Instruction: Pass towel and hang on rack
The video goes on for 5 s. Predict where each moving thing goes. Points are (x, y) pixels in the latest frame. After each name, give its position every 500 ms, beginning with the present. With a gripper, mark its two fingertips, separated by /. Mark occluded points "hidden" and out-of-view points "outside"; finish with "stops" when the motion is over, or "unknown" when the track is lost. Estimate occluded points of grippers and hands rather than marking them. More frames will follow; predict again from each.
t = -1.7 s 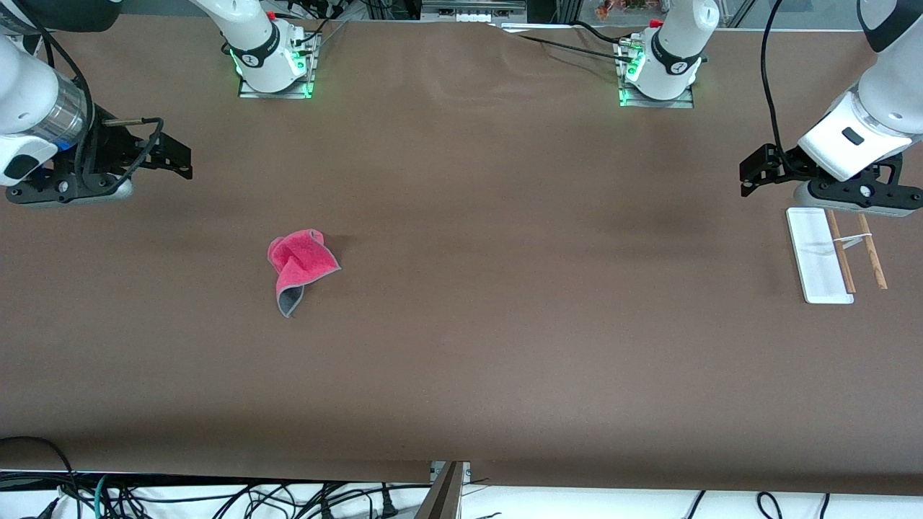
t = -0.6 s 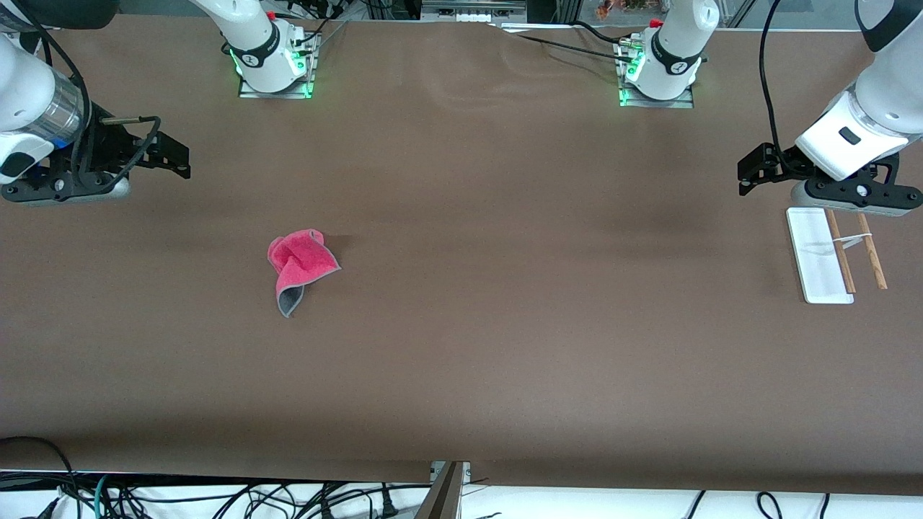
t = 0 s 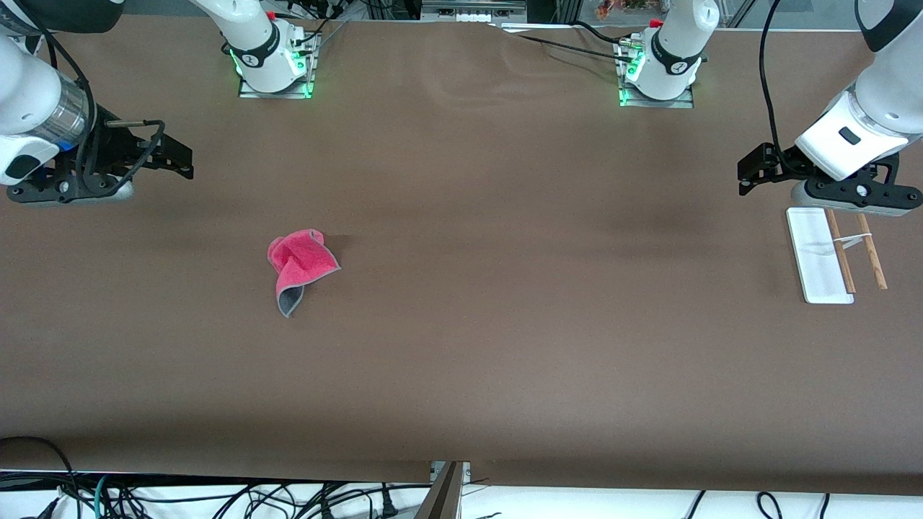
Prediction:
robot's right gripper: (134, 178)/(189, 174) (138, 177)/(193, 174) (143, 179)/(198, 175) (232, 214)/(278, 211) (290, 233)/(330, 230) (291, 228)/(330, 225) (294, 229)/(319, 228) (305, 229)/(306, 229) (304, 232)/(304, 232) (297, 234)/(299, 234) (298, 241)/(326, 242)

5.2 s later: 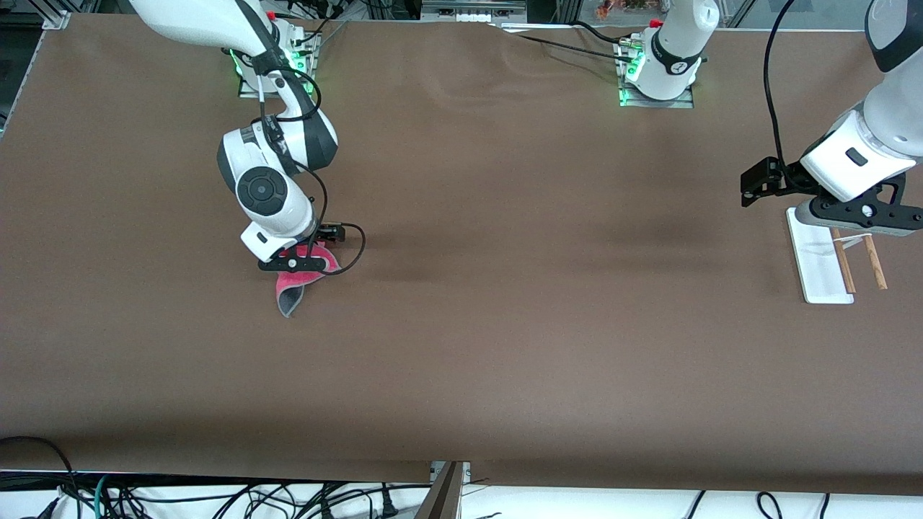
pink and grey towel: (303, 270) (304, 270) (305, 270) (312, 268) (352, 232) (418, 200) (504, 173) (537, 173) (545, 172) stops
robot's left gripper: (745, 201)/(804, 209) (743, 199)/(801, 207) (740, 199)/(799, 207) (740, 199)/(799, 207) (741, 197)/(800, 205) (741, 196)/(798, 204) (705, 197)/(755, 210) (665, 188)/(698, 219) (639, 175)/(649, 224) (603, 184)/(600, 236) (560, 176)/(555, 224)
robot's right gripper: (292, 239)/(331, 240) (301, 237)/(323, 238) (311, 237)/(312, 237) (303, 237)/(304, 237) (324, 207)/(325, 207) (400, 168)/(401, 168) (498, 140)/(499, 141) (541, 138)/(541, 138) (549, 135)/(550, 136) stops

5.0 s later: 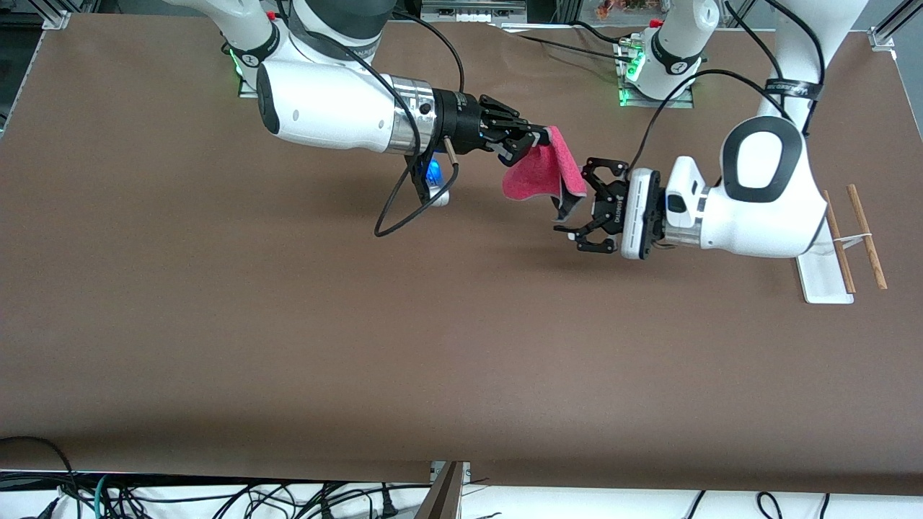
pink and grey towel: (545, 170) (542, 170) (553, 170) (598, 200) (660, 229) (788, 251) (839, 241) (847, 237) stops
robot's left gripper: (564, 176)/(559, 226) (545, 184)/(542, 205) (548, 193)/(548, 194) (584, 207)/(584, 207) (677, 225)/(678, 226) (824, 242)/(824, 243) (885, 221)/(885, 221) (906, 227)/(906, 228) (900, 230)/(901, 231) (893, 223)/(908, 239) (889, 219)/(914, 244)
robot's right gripper: (550, 136)/(551, 137) (552, 134)/(552, 135) (552, 135)/(553, 136) (531, 136)/(548, 163) (442, 165)/(461, 207) (359, 180)/(387, 209) (270, 180)/(311, 195) (190, 173)/(241, 177) (130, 182)/(183, 179) stops

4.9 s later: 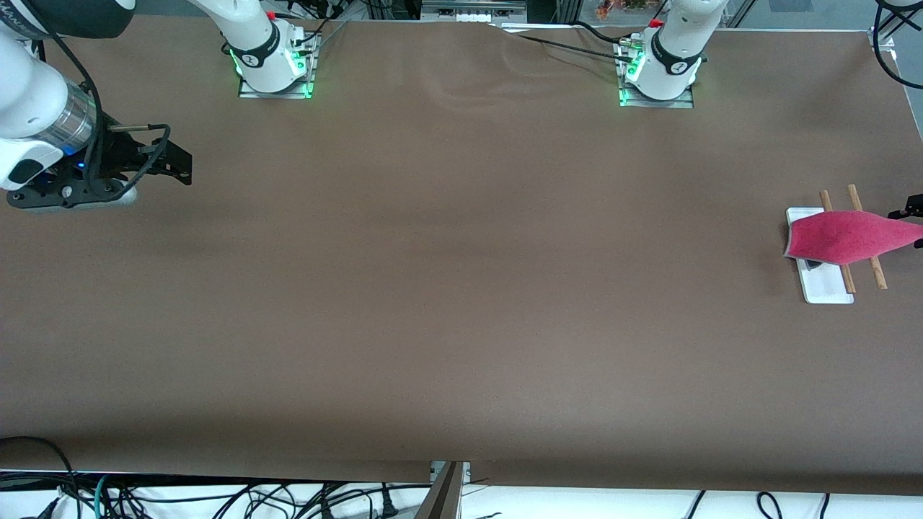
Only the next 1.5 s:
robot's left gripper: (890, 219)/(915, 244) (914, 215)/outside outside (921, 203)/outside

